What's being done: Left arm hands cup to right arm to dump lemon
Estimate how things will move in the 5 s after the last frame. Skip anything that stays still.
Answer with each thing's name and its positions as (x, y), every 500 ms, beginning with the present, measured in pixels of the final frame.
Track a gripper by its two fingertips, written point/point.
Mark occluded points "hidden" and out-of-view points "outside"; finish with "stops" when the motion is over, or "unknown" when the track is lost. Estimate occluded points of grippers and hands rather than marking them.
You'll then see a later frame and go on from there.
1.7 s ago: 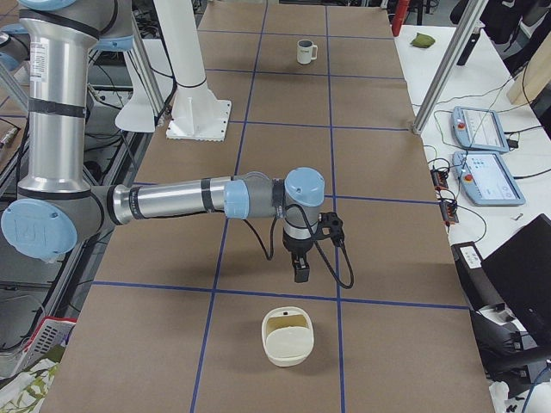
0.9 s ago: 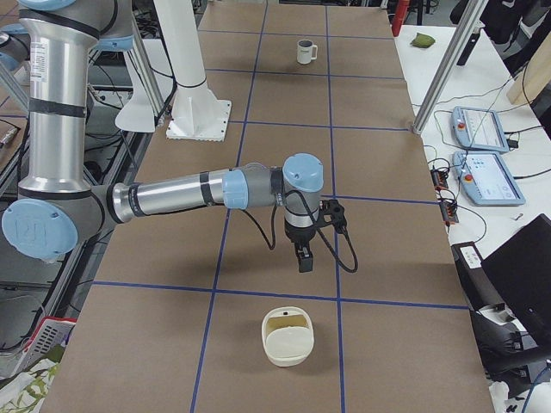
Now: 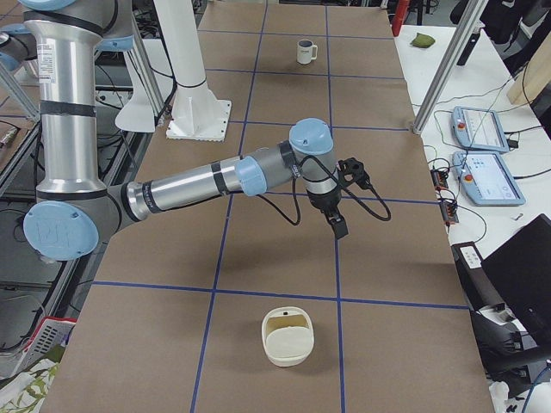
white mug: (306, 52) (306, 52) (306, 52) (306, 52) (306, 52) (306, 52) (306, 52) (310, 51) (320, 49) (329, 50) (337, 53)
robot's left gripper: outside outside (314, 7)/(312, 14) (308, 28)/(306, 36) (304, 37)/(302, 44) (303, 42)/(302, 47) (303, 44)/(303, 45) (304, 42)/(304, 42) (315, 40)/(315, 41) (325, 41)/(326, 41) (334, 47)/(334, 47)
robot's right gripper: (325, 213)/(340, 237) (326, 194)/(344, 215) (322, 178)/(337, 198) (322, 176)/(337, 196) (322, 177)/(337, 196) (322, 176)/(337, 196) (322, 176)/(337, 196) (328, 167)/(344, 185) (338, 144)/(357, 159) (338, 132)/(357, 142) (331, 105)/(348, 113)

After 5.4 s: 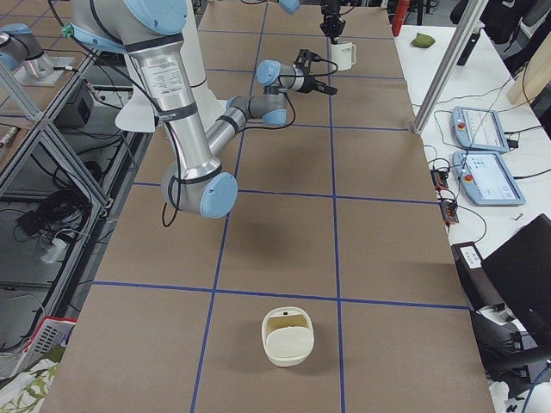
white mug: (343, 56) (341, 61) (339, 67) (336, 71) (332, 73) (329, 75) (328, 76) (327, 76) stops
robot's left gripper: (334, 50)/(334, 50) (334, 56)/(335, 56) (332, 61)/(332, 61) (326, 65)/(327, 65) (322, 67)/(323, 67) (321, 67)/(322, 67) (319, 69)/(320, 69) (318, 69)/(319, 69) (317, 69)/(318, 69) stops
robot's right gripper: (321, 86)/(336, 92) (317, 78)/(331, 84) (318, 77)/(332, 82) stops

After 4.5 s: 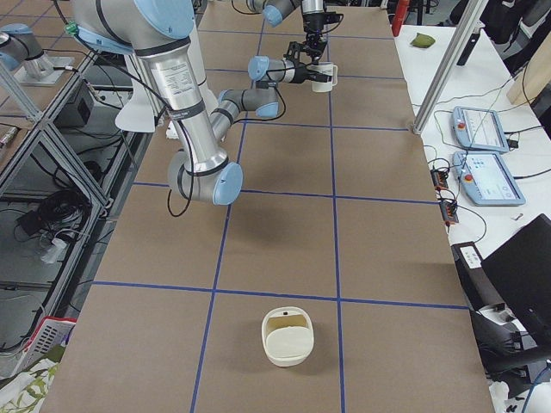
white mug: (324, 77) (323, 77) (322, 76) (325, 78) (335, 83) (345, 88) (343, 115) (340, 144) (331, 180) (317, 218) (306, 246)
robot's left gripper: (314, 70)/(315, 70) (313, 69)/(314, 69) (311, 68)/(314, 68) (308, 60)/(318, 59) (317, 47)/(325, 47) (320, 33)/(323, 36) (320, 15)/(318, 22) (321, 9)/(317, 17) (321, 2)/(316, 10) stops
robot's right gripper: (317, 75)/(331, 79) (317, 74)/(331, 78) (317, 74)/(331, 78) (317, 74)/(330, 79) (325, 73)/(338, 80) (340, 82)/(351, 93) (349, 111)/(361, 125) (339, 140)/(349, 158) (324, 170)/(331, 193) (313, 212)/(315, 241) (310, 232)/(305, 262)

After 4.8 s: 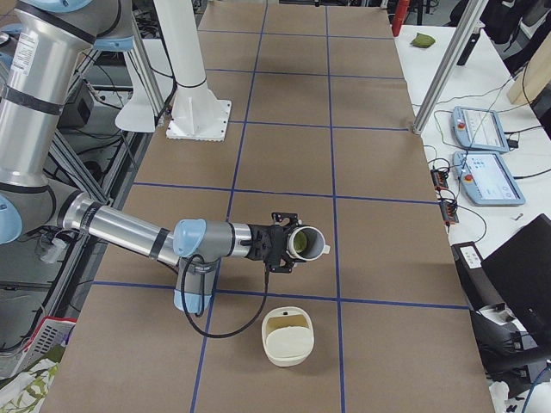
white mug: (307, 244) (303, 250) (298, 256) (293, 262) (290, 269) (288, 276) (288, 277) (289, 277) (291, 278) (293, 277) (295, 274)
robot's right gripper: (309, 228)/(306, 258) (311, 234)/(303, 261) (308, 241)/(300, 263) (301, 250)/(292, 268) (300, 262)/(291, 277) (299, 270)/(290, 278) (299, 274)/(291, 276) (298, 279)/(292, 275) (300, 281)/(293, 273) (304, 280)/(296, 270) (306, 279)/(298, 267)

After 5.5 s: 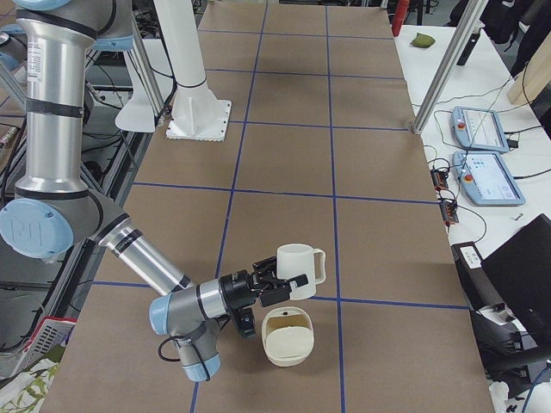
white mug: (298, 271) (301, 269) (301, 264) (300, 258) (299, 252) (300, 243) (314, 230) (336, 215) (353, 196) (357, 171) (361, 146)
robot's left gripper: outside/(319, 8) outside/(319, 8) outside/(320, 7) outside/(319, 7) outside/(319, 7) outside/(318, 8) outside/(318, 8) outside/(318, 8) outside/(319, 8) (328, 1)/(325, 9) (332, 9)/(331, 16)
robot's right gripper: (309, 277)/(300, 261) (312, 276)/(303, 257) (314, 275)/(304, 256) (314, 269)/(305, 254) (308, 249)/(300, 251) (306, 230)/(300, 247) (309, 217)/(309, 244) (327, 203)/(332, 233) (348, 189)/(360, 214) (351, 168)/(366, 185) (353, 139)/(369, 151)

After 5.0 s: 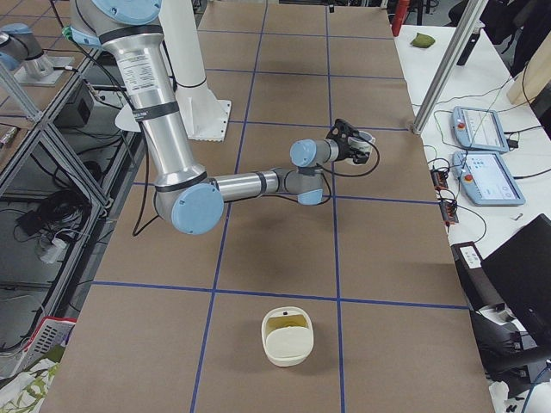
white mug: (361, 147) (362, 125) (363, 103) (360, 88) (352, 82) (349, 81) (346, 81) stops
robot's left gripper: (332, 9)/(331, 15) (332, 23)/(333, 28) (336, 38)/(341, 42) (340, 45)/(347, 48) (343, 50)/(353, 52) (344, 53)/(357, 54) (342, 59)/(354, 60) (339, 64)/(348, 65) (334, 71)/(341, 72) stops
robot's right gripper: (353, 142)/(368, 154) (361, 111)/(377, 122) (363, 92)/(378, 102) (355, 84)/(368, 92) (348, 79)/(361, 87) (344, 78)/(355, 85) stops

